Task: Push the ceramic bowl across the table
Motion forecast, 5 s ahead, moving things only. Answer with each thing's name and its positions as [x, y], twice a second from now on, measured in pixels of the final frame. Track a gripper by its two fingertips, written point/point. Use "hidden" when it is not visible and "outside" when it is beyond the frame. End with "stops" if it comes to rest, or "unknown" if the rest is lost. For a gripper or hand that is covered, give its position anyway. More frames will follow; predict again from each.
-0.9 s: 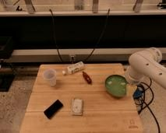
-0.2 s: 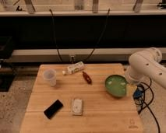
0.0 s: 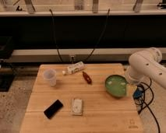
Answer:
robot's right gripper: [128, 96]/[124, 78] [128, 96]/[124, 78] [127, 94]/[122, 77] [125, 93]/[121, 76] [124, 93]/[120, 76] [124, 93]/[120, 77] [123, 92]/[120, 77] [122, 90]/[120, 80] [121, 87]/[119, 82] [119, 84]/[119, 83] [118, 85]/[118, 84]

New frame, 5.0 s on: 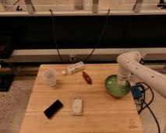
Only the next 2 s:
robot's right gripper: [118, 85]/[118, 84] [116, 86]/[116, 85] [114, 87]/[114, 86] [110, 89]/[109, 88] [104, 91]/[104, 90]

